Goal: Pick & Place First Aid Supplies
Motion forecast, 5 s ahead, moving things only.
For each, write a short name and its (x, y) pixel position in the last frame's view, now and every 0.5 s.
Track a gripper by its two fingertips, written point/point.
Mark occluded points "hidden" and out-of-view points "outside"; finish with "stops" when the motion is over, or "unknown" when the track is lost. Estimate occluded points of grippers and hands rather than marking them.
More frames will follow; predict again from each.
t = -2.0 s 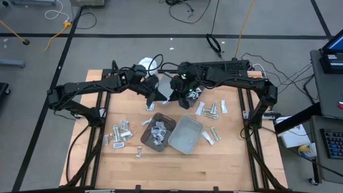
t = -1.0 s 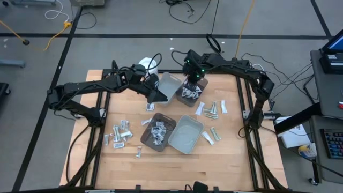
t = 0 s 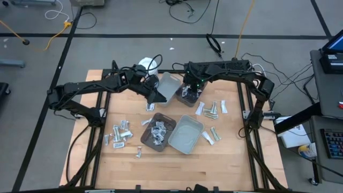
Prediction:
dark container of gray packets: (159, 132) (159, 132) (159, 132) (159, 132) (156, 131) (153, 132) stops
small printed sachet: (150, 107) (150, 107) (150, 107) hidden hidden hidden hidden hidden hidden hidden (167, 88)
robot's left gripper: (166, 98)/(167, 101) (153, 101)/(155, 104) (136, 96)/(139, 100) (142, 101)/(146, 104) (146, 106)/(150, 109) (147, 107)/(149, 109) (148, 106)/(148, 107) (147, 102)/(147, 102) (152, 96)/(152, 96) (158, 91)/(158, 91) (165, 90)/(165, 90)
robot's right gripper: (188, 92)/(190, 86) (184, 91)/(186, 85) (174, 91)/(176, 85) (174, 91)/(176, 85) (175, 87)/(177, 80) (175, 86)/(176, 79) (174, 84)/(175, 77) (173, 86)/(174, 79) (169, 91)/(170, 85) (165, 91)/(167, 86) (165, 91)/(167, 86)

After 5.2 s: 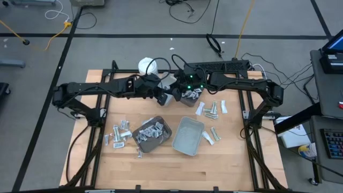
dark container of gray packets: (152, 134) (152, 134) (152, 134) (152, 134) (152, 134) (152, 134) (157, 133) (161, 133) stops
small printed sachet: (167, 88) (174, 89) (182, 90) (189, 90) stops
robot's left gripper: (166, 90)/(166, 90) (166, 93)/(167, 94) (159, 98)/(163, 103) (159, 100)/(163, 103) (147, 105)/(152, 110) (127, 121)/(131, 128) (131, 134)/(136, 140) (136, 140)/(140, 145) (119, 132)/(124, 138) (109, 133)/(115, 135) (114, 134)/(120, 133)
robot's right gripper: (165, 91)/(167, 87) (166, 92)/(167, 92) (183, 89)/(183, 89) (188, 87)/(188, 87) (189, 89)/(190, 85) (188, 89)/(190, 84) (188, 89)/(189, 84) (188, 90)/(189, 85) (187, 92)/(188, 87) stops

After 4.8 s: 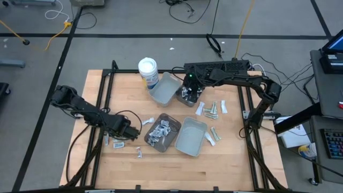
wrapped adhesive bandage: (117, 133) (117, 133) (117, 133) hidden hidden (159, 112) (163, 112) (168, 113) (172, 114) hidden hidden
robot's left gripper: (115, 134)/(121, 134) (115, 134)/(120, 134) (118, 135)/(119, 135) (129, 126)/(129, 126) (136, 121)/(136, 121) (154, 113)/(154, 113) (164, 111)/(164, 111) (163, 111)/(163, 111) (160, 110)/(161, 114) (155, 108)/(156, 112) (155, 109)/(156, 113)
robot's right gripper: (186, 92)/(187, 86) (186, 92)/(187, 86) (186, 92)/(187, 86) (185, 92)/(186, 87) (176, 100)/(177, 95) (167, 110)/(167, 104) (165, 112)/(165, 106) (165, 111)/(165, 110) (179, 115)/(179, 115) (192, 121)/(192, 121) (192, 130)/(192, 130)

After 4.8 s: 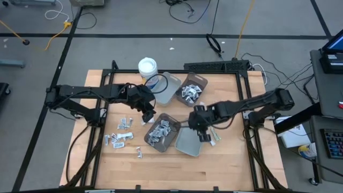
wrapped adhesive bandage: (148, 121) (148, 121) (148, 121) (148, 121) (148, 121) (148, 121) (147, 122) (146, 123) (149, 120) (153, 117) (163, 116)
robot's left gripper: (155, 108)/(156, 112) (154, 110)/(156, 114) (151, 113)/(153, 117) (144, 111)/(146, 115) (144, 116)/(145, 123) (144, 119)/(146, 125) (145, 121)/(145, 126) (145, 124)/(145, 124) (146, 118)/(146, 118) (152, 116)/(152, 116) (167, 116)/(167, 116)
robot's right gripper: (194, 126)/(194, 126) (191, 132)/(191, 131) (191, 139)/(190, 131) (190, 139)/(188, 131) (189, 139)/(188, 131) (186, 138)/(185, 130) (184, 137)/(183, 129) (184, 136)/(183, 127) (176, 130)/(175, 121) (167, 120)/(167, 112) (166, 119)/(166, 111)

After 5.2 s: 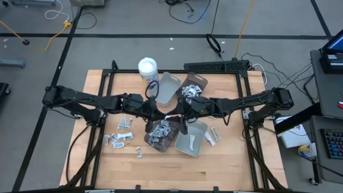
wrapped adhesive bandage: (167, 116) (183, 124) (193, 135) hidden hidden hidden hidden hidden hidden (190, 137) (190, 137)
wrapped adhesive bandage: (124, 135) (124, 135) (124, 135) (124, 135) (124, 135) (124, 135) hidden hidden hidden (129, 135) (138, 131)
robot's left gripper: (168, 117)/(168, 117) (163, 120)/(163, 123) (162, 120)/(163, 124) (157, 123)/(158, 127) (132, 130)/(133, 133) (125, 127)/(126, 131) (122, 132)/(123, 136) (122, 135)/(123, 139) (121, 135)/(121, 137) (130, 135)/(130, 135) (142, 129)/(142, 129)
robot's right gripper: (166, 118)/(166, 114) (181, 124)/(181, 124) (191, 129)/(191, 129) (192, 137)/(191, 135) (190, 140)/(187, 133) (190, 140)/(187, 133) (190, 140)/(186, 133) (189, 140)/(186, 133) (187, 140)/(184, 133) (184, 141)/(181, 133) (181, 140)/(179, 132)

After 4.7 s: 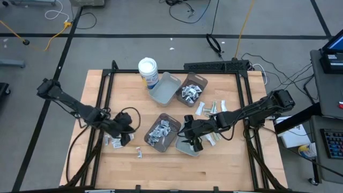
wrapped adhesive bandage: (129, 135) (144, 128) (158, 121) (168, 117) (174, 125) (189, 134) (192, 137) stops
robot's left gripper: (136, 132)/(136, 132) (145, 125)/(145, 125) (159, 120)/(159, 120) (171, 119)/(171, 119) (171, 120)/(171, 122) (167, 127)/(167, 130) (167, 127)/(167, 130) (166, 127)/(167, 130) (166, 125)/(167, 132) stops
robot's right gripper: (181, 141)/(179, 133) (180, 137)/(179, 129) (172, 126)/(171, 118) (170, 120)/(170, 114) (172, 122)/(172, 122) (189, 134)/(189, 134) (191, 135)/(191, 135) (192, 142)/(190, 140) (187, 139)/(185, 131) (179, 138)/(179, 129) (195, 136)/(198, 130)

